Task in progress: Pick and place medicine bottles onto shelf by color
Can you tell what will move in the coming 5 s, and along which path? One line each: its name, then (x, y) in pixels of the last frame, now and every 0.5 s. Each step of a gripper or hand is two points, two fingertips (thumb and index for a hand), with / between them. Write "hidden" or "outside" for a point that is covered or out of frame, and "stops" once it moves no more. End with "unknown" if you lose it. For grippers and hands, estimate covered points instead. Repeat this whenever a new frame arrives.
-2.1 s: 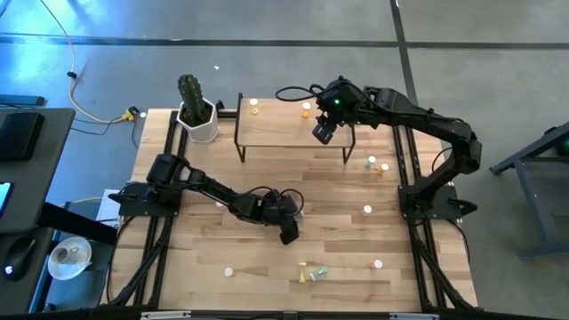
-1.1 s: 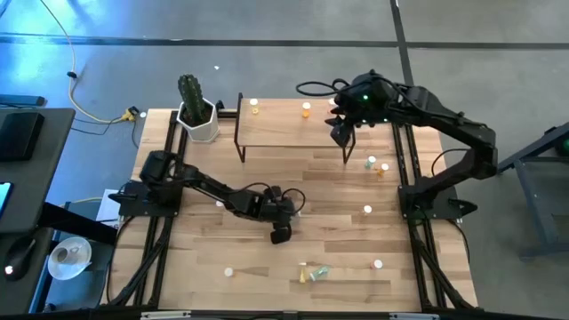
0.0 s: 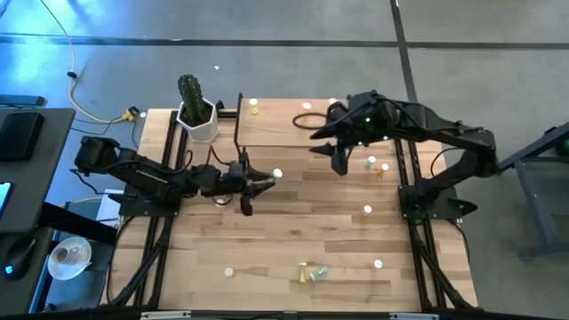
green medicine bottle with white cap: (276, 176) (274, 175) (273, 174) (272, 172) (272, 170) (272, 164) (274, 142) (288, 94) (293, 74) (287, 80) (282, 93)
human hand: outside outside outside outside outside outside outside (336, 317)/(340, 313) (339, 315)/(343, 309) (327, 313)/(332, 307) (315, 312)/(320, 306)
robot's left gripper: (275, 177)/(275, 182) (274, 175)/(274, 182) (274, 174)/(274, 180) (273, 172)/(274, 178) (273, 169)/(274, 175) (272, 166)/(274, 174) (264, 150)/(271, 163) (250, 132)/(257, 145) (250, 137)/(257, 149) (249, 142)/(255, 154) (249, 143)/(255, 155)
robot's right gripper: (309, 151)/(309, 141) (282, 170)/(280, 159) (274, 175)/(272, 165) (274, 176)/(272, 165) (273, 174)/(272, 167) (273, 169)/(272, 162) (276, 142)/(276, 135) (289, 93)/(291, 87) (294, 74)/(296, 68) (287, 82)/(290, 77) (281, 94)/(283, 89)

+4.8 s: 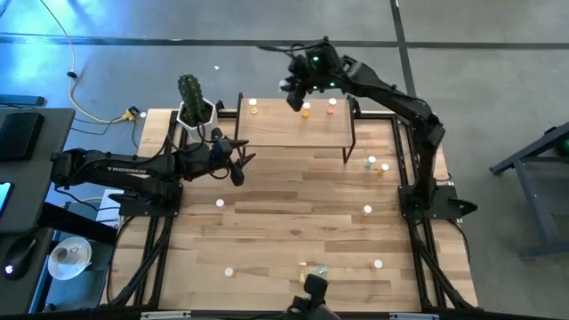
green medicine bottle with white cap: (283, 87) (281, 102) (281, 108) stops
robot's left gripper: (249, 142)/(255, 154) (249, 143)/(255, 155) (249, 143)/(255, 155) (249, 143)/(255, 155) (249, 143)/(255, 155) (248, 144)/(255, 155) (248, 147)/(254, 159) (242, 150)/(248, 162) stops
robot's right gripper: (281, 89)/(284, 84) (280, 103)/(282, 98) (279, 109)/(281, 104) (280, 110)/(282, 105) (280, 110)/(282, 104) (278, 107)/(282, 100) (286, 104)/(288, 96) (297, 138)/(299, 130) (306, 158)/(306, 149) (328, 171)/(331, 162) (357, 197)/(361, 190)

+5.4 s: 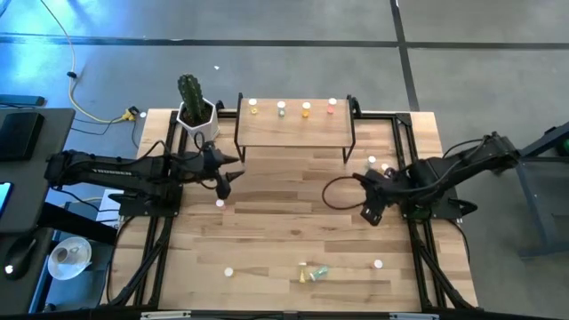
pink medicine bottle with white cap: (220, 204) (220, 204) (220, 204) (220, 204) (220, 204) (220, 204) (220, 204) (220, 203) (232, 211) (258, 217) (274, 213)
robot's left gripper: (239, 161)/(243, 173) (225, 181)/(229, 193) (210, 198)/(214, 209) (210, 206)/(216, 216) (214, 205)/(221, 214) (216, 201)/(224, 210) (217, 198)/(225, 206) (220, 200)/(224, 204) (230, 209)/(233, 213) (259, 215)/(261, 220) (278, 211)/(278, 217)
robot's right gripper: (363, 205)/(368, 197) (359, 203)/(364, 195) (357, 203)/(362, 195) (357, 203)/(361, 195) (354, 203)/(359, 195) (353, 203)/(357, 195) (353, 203)/(357, 195) (351, 204)/(355, 196) (335, 205)/(337, 196) (316, 211)/(316, 200) (296, 215)/(295, 201)

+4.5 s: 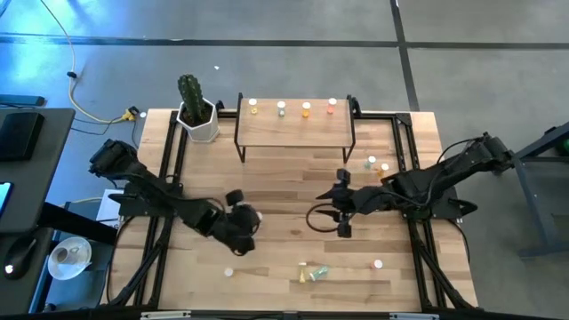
pink medicine bottle with white cap: (258, 217) (274, 213) (276, 207) (277, 206) (277, 206) (277, 206) (280, 204) (301, 174) (329, 134) (343, 106) (339, 115)
robot's left gripper: (259, 215)/(261, 220) (278, 211)/(278, 217) (279, 206)/(280, 212) (282, 205)/(283, 211) (283, 204)/(283, 210) (283, 203)/(284, 209) (283, 200)/(284, 210) (283, 198)/(285, 210) (276, 190)/(277, 203) (253, 150)/(258, 163) (246, 134)/(252, 146)
robot's right gripper: (316, 211)/(316, 200) (296, 215)/(295, 201) (279, 212)/(277, 199) (277, 212)/(275, 199) (277, 211)/(276, 201) (277, 210)/(276, 203) (279, 209)/(279, 202) (297, 178)/(298, 171) (328, 133)/(331, 125) (339, 103)/(344, 97) (336, 113)/(341, 108)

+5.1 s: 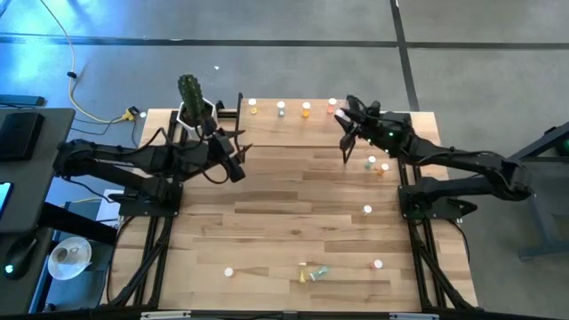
robot's right gripper: (334, 115)/(338, 111) (327, 119)/(331, 115) (328, 121)/(332, 117) (328, 122)/(332, 118) (327, 122)/(333, 116) (333, 119)/(340, 113) (343, 141)/(348, 135) (366, 144)/(373, 138) (382, 149)/(391, 148) (386, 156)/(395, 157) (387, 158)/(397, 159)

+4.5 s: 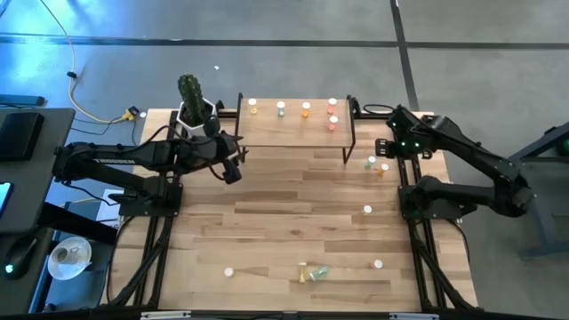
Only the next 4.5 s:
robot's right gripper: (386, 156)/(395, 157) (387, 158)/(397, 159) (389, 157)/(399, 157) (384, 166)/(393, 168) (382, 166)/(390, 168) (381, 166)/(389, 167) (377, 167)/(384, 165) (380, 167)/(388, 166) (378, 164)/(386, 163) (371, 153)/(379, 152)

